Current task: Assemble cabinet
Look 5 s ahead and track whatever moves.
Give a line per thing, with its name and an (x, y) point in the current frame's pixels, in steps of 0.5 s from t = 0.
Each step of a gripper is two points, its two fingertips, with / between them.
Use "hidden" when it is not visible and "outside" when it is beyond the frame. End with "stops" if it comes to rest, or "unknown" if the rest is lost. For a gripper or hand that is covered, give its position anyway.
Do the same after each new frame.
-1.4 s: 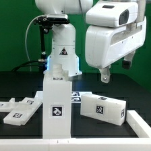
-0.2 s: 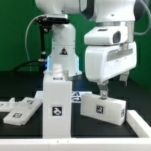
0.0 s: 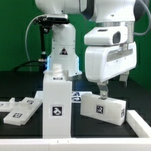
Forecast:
white cabinet top block: (103, 109) (102, 103) (100, 98) (98, 92) (98, 95) (97, 97) stops
gripper: (107, 98)/(121, 90) (105, 113)/(119, 104) (109, 109)/(116, 105) (105, 91)/(111, 89) (103, 93)/(109, 91) (103, 97)/(109, 95) (96, 90)/(110, 85) (94, 85)/(111, 79) (102, 75)/(117, 71) (99, 75)/(112, 71) (102, 75)/(108, 71)

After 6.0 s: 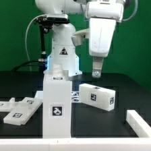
gripper: (97, 76)/(97, 73) (99, 76)/(91, 73) (83, 85)/(78, 81) (92, 87)/(88, 82) (84, 87)/(80, 81) (80, 94)/(76, 85) (72, 93)/(70, 82) (65, 93)/(63, 81) (63, 93)/(60, 80) (56, 93)/(54, 79) (55, 87)/(55, 85)

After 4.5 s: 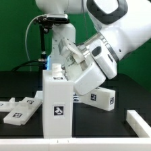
white cabinet body: (58, 104) (59, 104) (59, 99) (59, 91) (59, 90) (59, 100) (58, 109) (75, 115) (91, 121) (102, 121) (108, 122)
gripper: (56, 93)/(54, 79) (55, 87)/(55, 85) (58, 81)/(58, 80) (64, 73)/(64, 73) (69, 78)/(70, 77) (59, 81)/(60, 81) (75, 95)/(76, 95) (81, 100)/(82, 100) (112, 119)/(114, 119) (117, 120)/(118, 119) (127, 120)/(128, 120)

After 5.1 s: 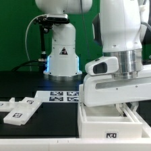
white cabinet body: (109, 122) (112, 121) (115, 121) (115, 121) (112, 122) stops
gripper: (127, 120)/(128, 120) (127, 119)/(128, 119) (130, 118)/(132, 118) (130, 118)/(132, 118) (122, 120)/(139, 118) (110, 111)/(143, 107) (108, 100)/(141, 97) (88, 85)/(121, 82) (81, 87)/(113, 83) (54, 82)/(87, 78) (21, 88)/(53, 83)

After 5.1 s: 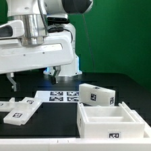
white cabinet door with handle: (23, 111) (23, 111) (23, 111) (23, 111) (23, 111) (22, 114) (24, 118) (23, 119) stops
gripper: (19, 90)/(50, 84) (15, 93)/(45, 87) (14, 95)/(43, 88) (6, 112)/(33, 103) (9, 112)/(29, 105) (18, 109)/(21, 108) (20, 114)/(23, 114) (21, 110)/(23, 109) (7, 101)/(31, 98) outside/(25, 99) outside/(22, 102)

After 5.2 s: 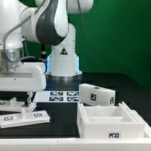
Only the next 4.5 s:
white cabinet door with handle: (13, 106) (14, 106) (28, 99) (50, 93) (72, 90) (86, 93) (96, 94) (103, 95) (108, 95) (110, 95)
gripper: outside/(24, 105) (4, 104)/(16, 105) (22, 97)/(24, 97) (42, 89)/(44, 90) (65, 86)/(66, 87) (81, 89)/(83, 90) (95, 89)/(96, 90) (96, 90)/(97, 91) (105, 92)/(106, 92) (105, 91)/(105, 92)

